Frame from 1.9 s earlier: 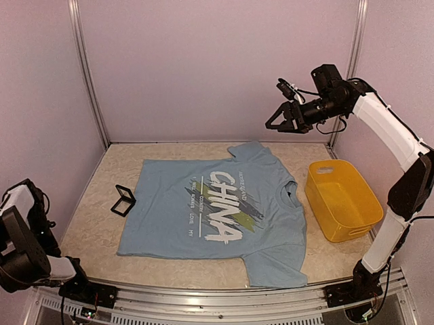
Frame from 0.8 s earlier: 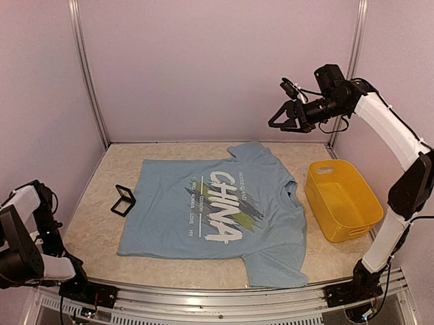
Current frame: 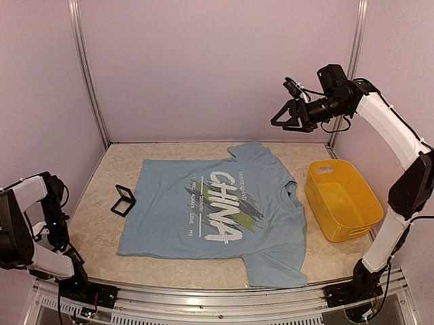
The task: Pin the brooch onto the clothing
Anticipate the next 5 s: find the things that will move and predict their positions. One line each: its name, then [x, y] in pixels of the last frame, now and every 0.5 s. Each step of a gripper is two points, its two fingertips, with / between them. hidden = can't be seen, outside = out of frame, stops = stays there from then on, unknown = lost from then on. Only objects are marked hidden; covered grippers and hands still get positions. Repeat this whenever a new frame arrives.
black hinged display box: [71, 256] [70, 253] [69, 251] [69, 251] [69, 251] [70, 251] [73, 250] [78, 246] [85, 237] [89, 232] [90, 231]
round blue brooch with white back: hidden hidden [72, 255] [72, 255] [72, 255] [72, 255] [75, 254] [78, 249] [84, 240] [90, 235] [91, 234]
robot's left gripper: [63, 250]/[62, 245] [76, 229]/[76, 225] [78, 212]/[79, 201] [56, 237]/[59, 214] [47, 256]/[50, 232] [52, 253]/[56, 232] [58, 250]/[61, 235] [75, 243]/[79, 228] [91, 230]/[97, 215] [98, 226]/[105, 211] [95, 221]/[104, 201]

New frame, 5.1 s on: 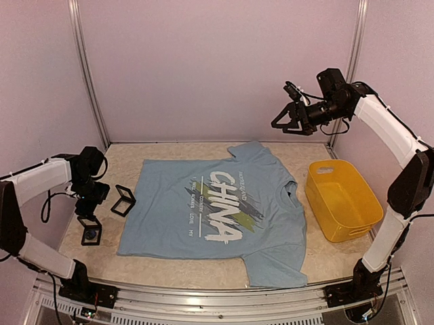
black hinged display box: [90, 231] [90, 231] [90, 231] [94, 231] [100, 231] [106, 232] stops
round blue brooch with white back: [91, 234] [91, 234] [91, 234] [94, 234] [100, 234] [105, 235] stops
robot's left gripper: [93, 220]/[104, 199] [65, 203]/[80, 183] [65, 232]/[75, 215] [73, 237]/[77, 221] [86, 234]/[87, 219] [93, 235]/[94, 220] [73, 212]/[82, 197] [73, 209]/[85, 198] [87, 222]/[96, 211] [93, 222]/[102, 211] [96, 226]/[104, 214]
robot's right gripper: [273, 125]/[284, 130] [272, 141]/[285, 140] [257, 169]/[268, 158] [258, 173]/[269, 160] [259, 173]/[270, 158] [246, 182]/[256, 166] [183, 190]/[196, 174] [114, 215]/[126, 200] [110, 230]/[119, 218] [112, 230]/[118, 222] [111, 229]/[115, 223]

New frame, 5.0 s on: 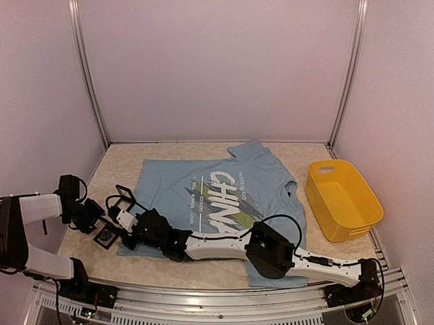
black hinged display box: [107, 232] [108, 234] [108, 235] [100, 227] [106, 217] [154, 211] [192, 264] [193, 274] [195, 270] stops
round blue brooch with white back: [106, 236] [106, 237] [106, 239] [99, 231] [105, 221] [153, 215] [192, 268] [194, 277] [194, 272] stops
robot's left gripper: [96, 226]/[104, 213] [99, 228]/[107, 216] [99, 231]/[108, 218] [81, 205]/[91, 190] [71, 187]/[83, 172] [81, 169]/[94, 156] [112, 179]/[126, 171] [144, 199]/[158, 202] [167, 235]/[180, 250] [178, 249]/[190, 264] [184, 256]/[188, 261]
robot's right gripper: [111, 229]/[115, 223] [111, 229]/[114, 224] [112, 227]/[113, 226] [106, 221]/[107, 219] [111, 202]/[112, 201] [163, 194]/[163, 192] [196, 249]/[196, 247] [197, 259]/[196, 257] [200, 256]/[197, 237] [226, 253]/[227, 231] [232, 262]/[234, 239]

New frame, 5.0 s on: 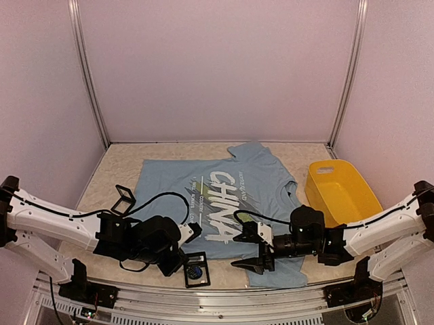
black hinged display box: [196, 270] [207, 267] [217, 269] [217, 270] [217, 270] [218, 270] [218, 270] [219, 270] [215, 262] [170, 209] [84, 181]
round blue brooch with white back: [195, 272] [207, 269] hidden hidden hidden hidden hidden [223, 264] [253, 227] [257, 199] [249, 178]
robot's left gripper: [184, 256]/[188, 261] [192, 259]/[194, 261] [202, 264]/[206, 267] [201, 266]/[205, 269] [201, 268]/[205, 270] [204, 268]/[208, 271] [204, 268]/[208, 271] [198, 262]/[208, 269] [207, 264]/[208, 265] [148, 199]/[150, 199] [76, 185]/[77, 184]
robot's right gripper: [232, 264]/[234, 241] [217, 257]/[222, 243] [221, 263]/[226, 259] [225, 261]/[231, 261] [223, 271]/[229, 271] [220, 270]/[226, 271] [219, 272]/[220, 272] [223, 265]/[223, 265] [257, 232]/[258, 232] [261, 195]/[261, 195] [254, 177]/[254, 177]

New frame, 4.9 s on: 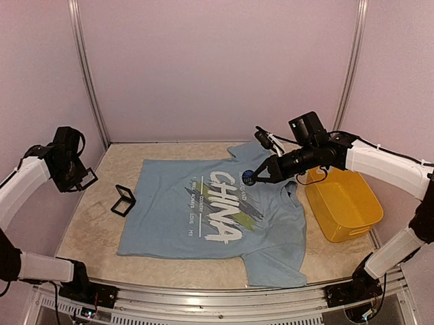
black hinged display box: [83, 179] [91, 201] [94, 207] stops
round blue brooch with white back: [249, 178] [251, 174] [255, 161] [271, 108] [249, 121] [244, 126] [243, 127] [244, 129] [250, 121] [247, 112] [250, 114]
robot's left gripper: [74, 181]/[75, 180] [85, 202]/[87, 202] [77, 188]/[89, 181] [145, 116]/[160, 109] [229, 115]/[246, 110] [236, 115]/[244, 113] [227, 124]/[235, 121] [240, 128]/[240, 128] [249, 125]/[249, 125] [244, 115]/[244, 115] [246, 116]/[247, 116]
robot's right gripper: [253, 178]/[253, 178] [256, 174]/[256, 174] [258, 168]/[258, 168] [276, 111]/[277, 111] [254, 123]/[254, 122] [248, 127]/[249, 127] [248, 128]/[248, 128] [247, 130]/[247, 129] [255, 135]/[272, 84] [276, 115]/[267, 91] [256, 117]/[251, 104]

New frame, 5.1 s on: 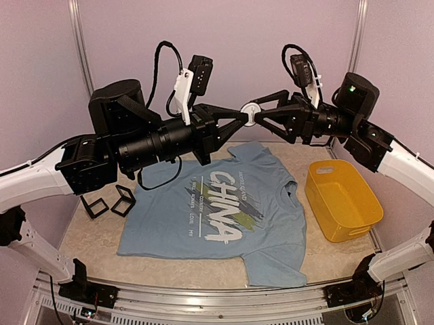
round blue brooch with white back: [251, 114] [250, 114] [250, 113] [253, 119] [254, 125] [254, 125] [254, 124] [257, 135] [271, 178] [275, 203] [275, 201]
robot's left gripper: [246, 116]/[247, 116] [247, 117]/[248, 118] [247, 118]/[248, 118] [249, 127]/[250, 127] [250, 128]/[250, 128] [250, 128]/[251, 128] [249, 124]/[249, 125] [227, 115]/[251, 130] [181, 199]/[203, 201] [227, 208]/[246, 221] [253, 225]/[261, 238]
robot's right gripper: [255, 117]/[250, 105] [254, 114]/[249, 106] [250, 114]/[247, 107] [274, 138]/[260, 112] [263, 121]/[259, 110] [262, 121]/[260, 115] [259, 123]/[258, 122] [258, 123]/[258, 122] [276, 195]/[276, 195] [279, 204]/[279, 204] [278, 201]/[278, 201]

